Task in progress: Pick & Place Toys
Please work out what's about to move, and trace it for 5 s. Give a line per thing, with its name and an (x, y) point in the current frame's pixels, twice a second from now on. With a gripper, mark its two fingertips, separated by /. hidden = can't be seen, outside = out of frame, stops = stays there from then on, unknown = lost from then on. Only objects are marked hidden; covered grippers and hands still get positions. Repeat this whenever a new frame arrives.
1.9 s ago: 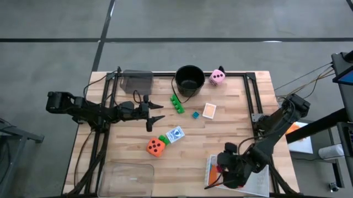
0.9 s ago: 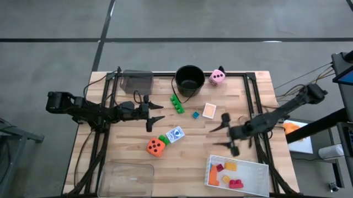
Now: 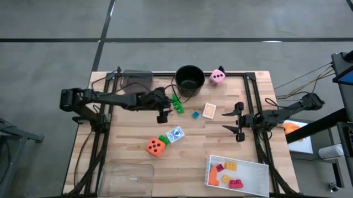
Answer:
long green block: (177, 103) (177, 103) (177, 104) hidden hidden hidden (192, 110) (198, 113) (198, 117) stops
robot's left gripper: (172, 101)/(173, 110) (177, 103)/(174, 111) (180, 101)/(176, 109) (178, 103)/(174, 110) (176, 105)/(174, 110) (180, 106)/(179, 111) (197, 108)/(195, 114) (202, 113)/(200, 120) (200, 118)/(198, 125) stops
robot's right gripper: (222, 125)/(222, 116) (220, 126)/(220, 117) (220, 126)/(219, 117) (219, 126)/(219, 117) (219, 126)/(219, 117) (219, 126)/(219, 117) (221, 122)/(221, 113) (213, 113)/(215, 104) (195, 122)/(196, 112) (196, 124)/(196, 114) (189, 124)/(190, 114)

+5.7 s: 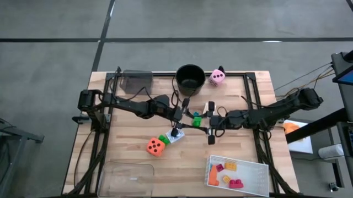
long green block: (197, 122) (207, 138) (217, 154) (221, 165) (222, 169) (225, 171) stops
robot's left gripper: (199, 121)/(196, 127) (188, 120)/(183, 132) (182, 118)/(179, 130) (182, 117)/(180, 130) (182, 117)/(180, 130) (187, 117)/(185, 128) (193, 116)/(192, 128) (197, 110)/(197, 121) (196, 107)/(197, 117) (195, 110)/(198, 119) (194, 108)/(197, 114)
robot's right gripper: (192, 127)/(192, 120) (197, 136)/(196, 129) (216, 163)/(213, 157) (219, 173)/(217, 167) (218, 175)/(213, 160) (209, 164)/(207, 146) (217, 158)/(213, 140) (226, 148)/(222, 131) (224, 149)/(220, 132) stops

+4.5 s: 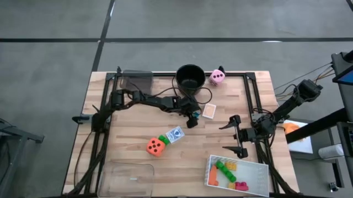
small teal block: (196, 115) (196, 114) (196, 114) (200, 118) (202, 133) (204, 149) (206, 157) (209, 163) (212, 169) stops
robot's left gripper: (195, 110)/(198, 119) (194, 108)/(197, 114) (194, 110)/(195, 114) (198, 116)/(199, 120) (200, 131)/(200, 136) (206, 149)/(204, 154) (212, 161)/(209, 166) (220, 167)/(217, 172) (220, 161)/(214, 173) (210, 148)/(204, 162) (177, 132)/(178, 144)
robot's right gripper: (223, 147)/(220, 130) (222, 147)/(219, 130) (221, 147)/(218, 130) (220, 147)/(218, 130) (221, 146)/(218, 130) (222, 145)/(219, 128) (221, 142)/(220, 125) (227, 135)/(227, 118) (226, 137)/(225, 120) stops

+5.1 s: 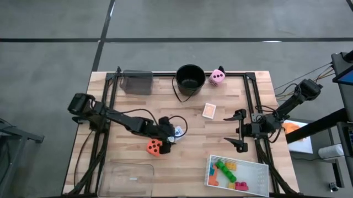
orange die: (156, 147) (155, 148) (150, 150) (147, 152) (147, 153) (147, 153) (148, 152) (148, 151) (146, 155) stops
robot's left gripper: (175, 130)/(175, 143) (166, 125)/(168, 137) (161, 127)/(162, 139) (165, 132)/(162, 144) (164, 135)/(161, 145) (163, 134)/(161, 143) (163, 134)/(160, 145) (167, 119)/(167, 129) (165, 119)/(165, 129) (165, 126)/(163, 135) (167, 118)/(165, 131)

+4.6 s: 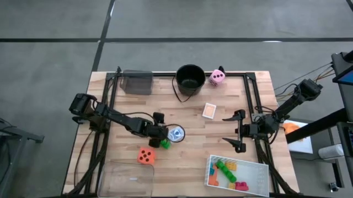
short green block: (164, 144) (164, 144) (164, 144) (164, 145) (164, 145) (164, 145) (164, 145) (168, 144) (171, 144) (175, 142) (184, 134)
robot's left gripper: (165, 123)/(164, 133) (167, 121)/(165, 133) (167, 122)/(165, 136) (166, 133)/(163, 146) (164, 138)/(160, 150) (164, 138)/(161, 148) (163, 139)/(160, 148) (162, 141)/(161, 144) (164, 139)/(162, 143) (177, 139)/(176, 143) (189, 112)/(190, 116)
robot's right gripper: (223, 138)/(223, 121) (223, 138)/(223, 121) (222, 138)/(222, 121) (222, 138)/(222, 121) (222, 138)/(222, 121) (222, 138)/(222, 121) (222, 138)/(222, 121) (222, 138)/(222, 121) (222, 138)/(222, 121) (221, 139)/(220, 122) (212, 130)/(214, 115)

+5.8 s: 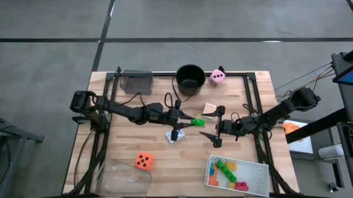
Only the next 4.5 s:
short green block: (197, 122) (197, 124) (197, 125) (202, 135) (213, 159) (220, 170) (222, 176) (225, 181) (223, 180) (222, 180)
robot's left gripper: (195, 120)/(194, 124) (195, 122)/(194, 126) (194, 124)/(194, 128) (192, 123)/(190, 136) (188, 127)/(185, 139) (186, 127)/(183, 139) (186, 127)/(183, 139) (187, 124)/(185, 137) (177, 119)/(177, 131) (172, 117)/(173, 128)
robot's right gripper: (200, 131)/(202, 115) (197, 130)/(199, 117) (196, 128)/(196, 123) (202, 139)/(201, 133) (213, 164)/(211, 159) (220, 174)/(219, 169) (222, 177)/(220, 164) (213, 163)/(214, 148) (208, 166)/(204, 150) (216, 143)/(214, 128)

